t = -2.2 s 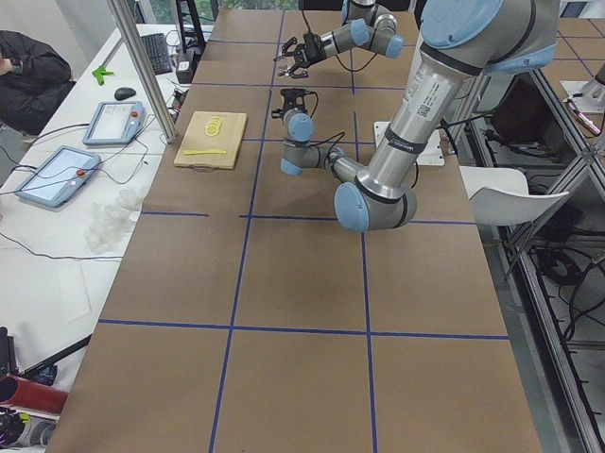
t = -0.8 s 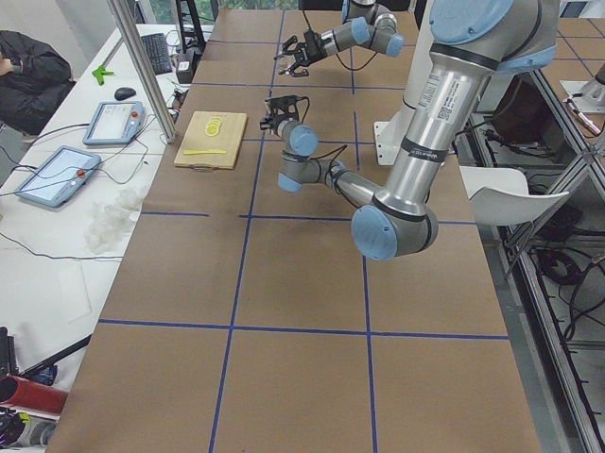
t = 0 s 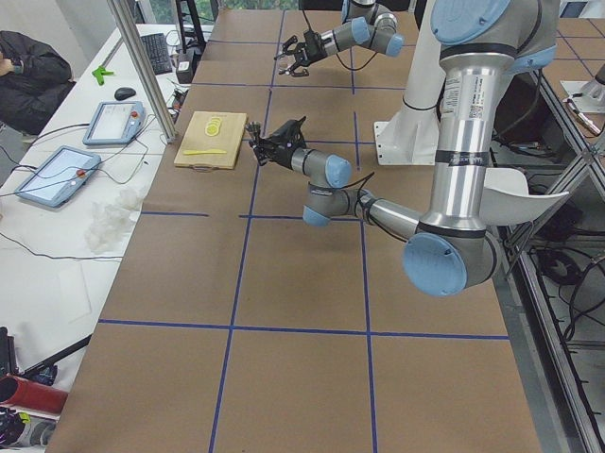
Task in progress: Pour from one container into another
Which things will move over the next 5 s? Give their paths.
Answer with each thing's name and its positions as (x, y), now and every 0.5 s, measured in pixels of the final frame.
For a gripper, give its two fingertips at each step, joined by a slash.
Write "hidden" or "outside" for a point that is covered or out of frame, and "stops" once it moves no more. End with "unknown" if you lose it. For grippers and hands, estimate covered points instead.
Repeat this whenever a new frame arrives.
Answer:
steel jigger: (253, 135) (255, 150) (257, 166) (262, 175) (271, 179) (277, 180) (281, 181) (284, 182) (286, 187) (287, 192) (292, 195)
robot's left gripper: (250, 144)/(255, 141) (237, 154)/(241, 149) (246, 174)/(249, 169) (257, 187)/(260, 182) (271, 186)/(273, 182) (267, 190)/(269, 185) (275, 192)/(277, 188) (275, 187)/(276, 182) (276, 191)/(277, 186) (281, 197)/(282, 193) (286, 202)/(287, 198)

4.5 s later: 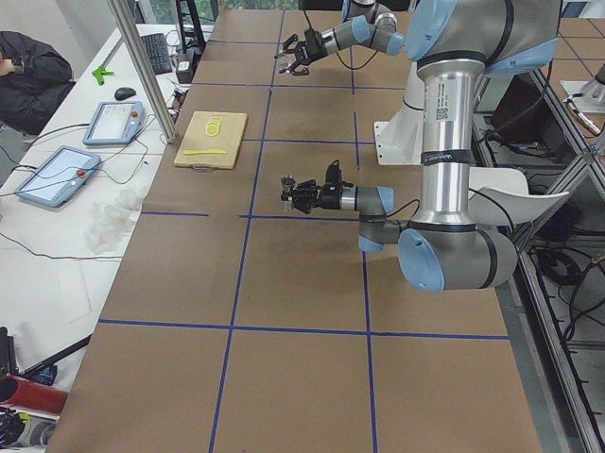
steel jigger: (287, 192) (292, 195) (297, 198) (300, 200) (301, 202) (301, 206) (301, 209) stops
robot's left gripper: (281, 197)/(282, 193) (285, 202)/(287, 198) (293, 203)/(294, 199) (295, 204)/(297, 199) (295, 207)/(297, 203) (295, 211)/(296, 206) stops

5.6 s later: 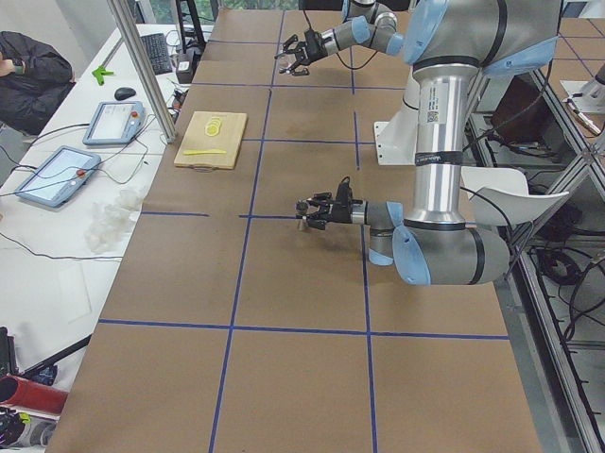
robot's left gripper: (296, 216)/(299, 204) (296, 217)/(301, 200) (296, 211)/(303, 191) (295, 205)/(302, 186) (293, 202)/(304, 183) (280, 208)/(297, 193) (258, 230)/(279, 221) (245, 256)/(267, 248) (223, 296)/(245, 283) (215, 337)/(232, 312) (257, 345)/(267, 314)

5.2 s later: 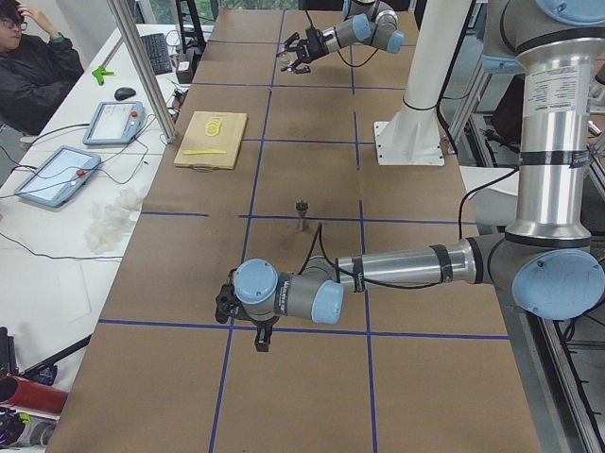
small clear glass cup: (285, 62) (285, 62) (286, 62) (288, 63) (290, 64) (293, 66) (295, 68) (298, 71) (300, 74) (302, 76) (304, 77)
robot's left gripper: (266, 343)/(271, 309) (247, 356)/(251, 319) (239, 358)/(244, 322) (238, 357)/(244, 321) (238, 357)/(244, 320) (238, 357)/(244, 320) (237, 356)/(244, 320) (237, 356)/(243, 319) stops
robot's right gripper: (278, 68)/(274, 55) (278, 67)/(274, 54) (278, 67)/(274, 55) (280, 69)/(276, 57) (281, 71)/(279, 60) (284, 72)/(283, 62) (288, 74)/(288, 67) (290, 78)/(290, 73) (292, 79)/(292, 73) (295, 83)/(296, 77) (298, 84)/(298, 79)

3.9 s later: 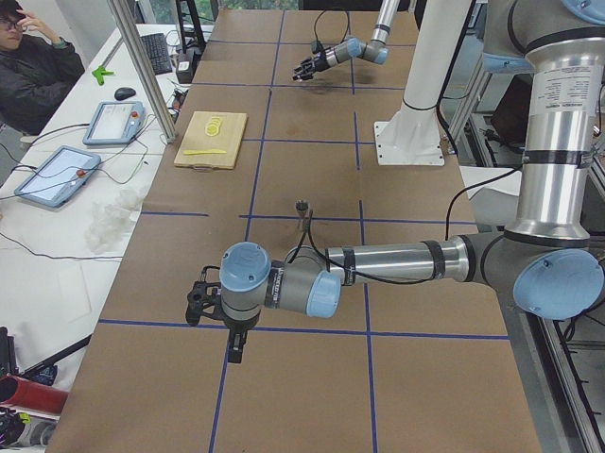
robot's left gripper: (236, 355)/(242, 318) (235, 354)/(242, 318) (234, 353)/(240, 317) (233, 352)/(239, 316) (231, 351)/(238, 315) (229, 350)/(237, 314) (226, 347)/(234, 311) (225, 346)/(233, 310) (225, 346)/(233, 310) (225, 347)/(233, 311) (233, 344)/(241, 309)
robot's right gripper: (291, 79)/(292, 73) (295, 82)/(295, 77) (298, 84)/(298, 79) (298, 84)/(298, 78) (299, 85)/(300, 75) (299, 85)/(299, 75) (297, 81)/(298, 70) (293, 74)/(293, 62) (284, 70)/(284, 58) (280, 48)/(276, 37) (287, 18)/(282, 9)

